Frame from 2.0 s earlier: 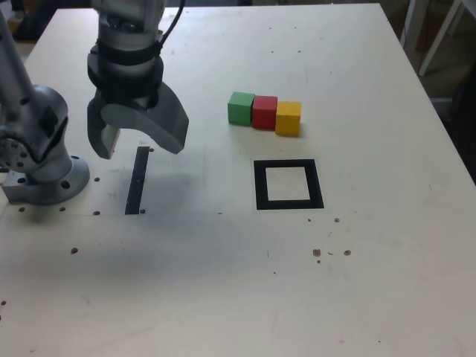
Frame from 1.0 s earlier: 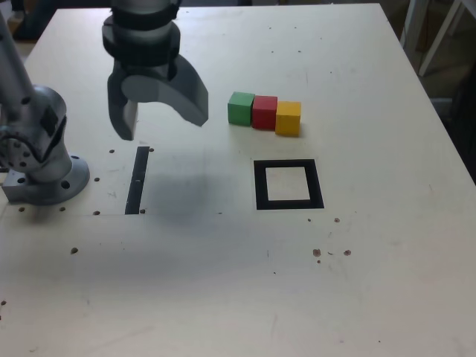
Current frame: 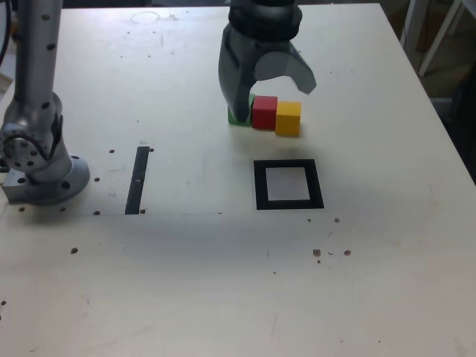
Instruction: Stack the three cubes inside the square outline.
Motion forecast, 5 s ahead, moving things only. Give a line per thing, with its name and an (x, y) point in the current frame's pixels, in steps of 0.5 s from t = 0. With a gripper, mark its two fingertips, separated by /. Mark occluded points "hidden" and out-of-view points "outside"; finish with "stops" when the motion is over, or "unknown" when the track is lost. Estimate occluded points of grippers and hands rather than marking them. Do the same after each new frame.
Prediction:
red cube: (265, 112) (265, 112) (265, 112) (265, 112) (265, 112) hidden (268, 112) (267, 112) hidden (281, 112) (279, 127)
yellow cube: (288, 118) (288, 118) (288, 118) (288, 118) (288, 118) (288, 119) (290, 119) (292, 120) (296, 120) (298, 124) (288, 145)
gripper: (295, 108)/(238, 112) (288, 88)/(249, 104) (283, 88)/(257, 107) (272, 99)/(250, 119) (273, 104)/(254, 123) (274, 116)/(259, 130) (269, 124)/(261, 131) (273, 120)/(265, 126) (276, 118)/(268, 125) (283, 119)/(270, 125) (282, 142)/(262, 143)

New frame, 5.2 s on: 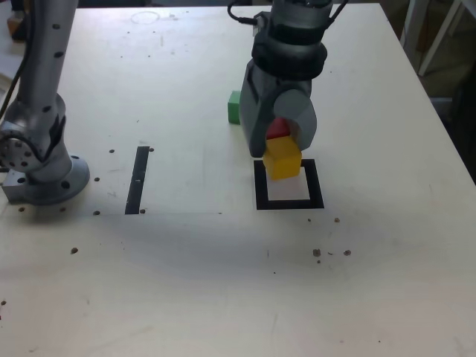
red cube: (277, 136) (286, 152) (287, 165) (289, 174) (290, 179) (290, 180) (290, 180) hidden hidden hidden hidden
yellow cube: (282, 157) (289, 174) (289, 187) (291, 195) (293, 201) (295, 203) (295, 203) (295, 203) (295, 203) (295, 203) (285, 193)
gripper: (283, 149)/(261, 150) (294, 165)/(271, 165) (290, 178)/(268, 177) (296, 187)/(274, 186) (332, 193)/(269, 189) (335, 180)/(271, 179) (324, 187)/(257, 189) (328, 215)/(263, 216) (322, 229)/(267, 229) (297, 228)/(274, 228) (298, 227)/(277, 227)

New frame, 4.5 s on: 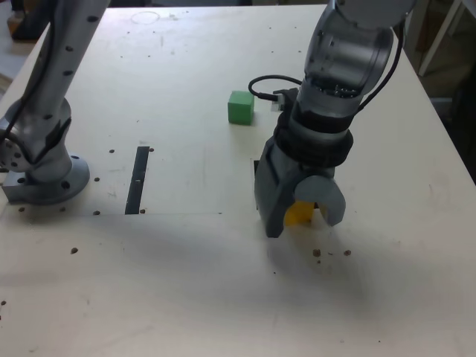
yellow cube: (295, 203) (285, 193) (275, 182) (271, 168) (285, 146) (293, 149) (294, 155) (296, 161) stops
gripper: (297, 228)/(274, 228) (298, 227)/(277, 227) (292, 224)/(270, 224) (280, 187)/(256, 186) (293, 168)/(269, 165) (300, 174)/(277, 171) (302, 183)/(279, 180) (340, 186)/(274, 177) (331, 171)/(265, 163) (296, 120)/(234, 112) (267, 111)/(210, 98)

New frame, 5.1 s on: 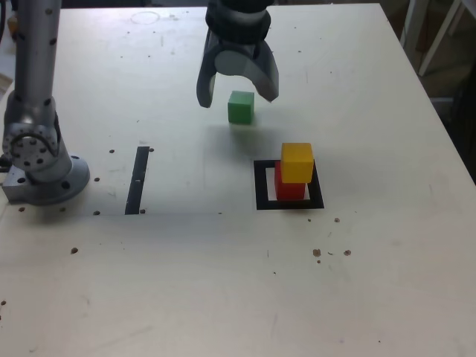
green cube: (241, 108) (241, 108) (240, 108) (238, 108) (250, 100) (268, 89) (282, 95) (288, 120) (292, 131) (295, 139) (296, 141)
gripper: (266, 112)/(210, 99) (255, 128)/(207, 113) (242, 121)/(223, 115) (241, 120)/(224, 115) (252, 116)/(234, 112) (274, 98)/(254, 94) (288, 109)/(267, 105) (296, 135)/(273, 131) (297, 149)/(274, 144) (341, 156)/(274, 142) (337, 148)/(266, 134)

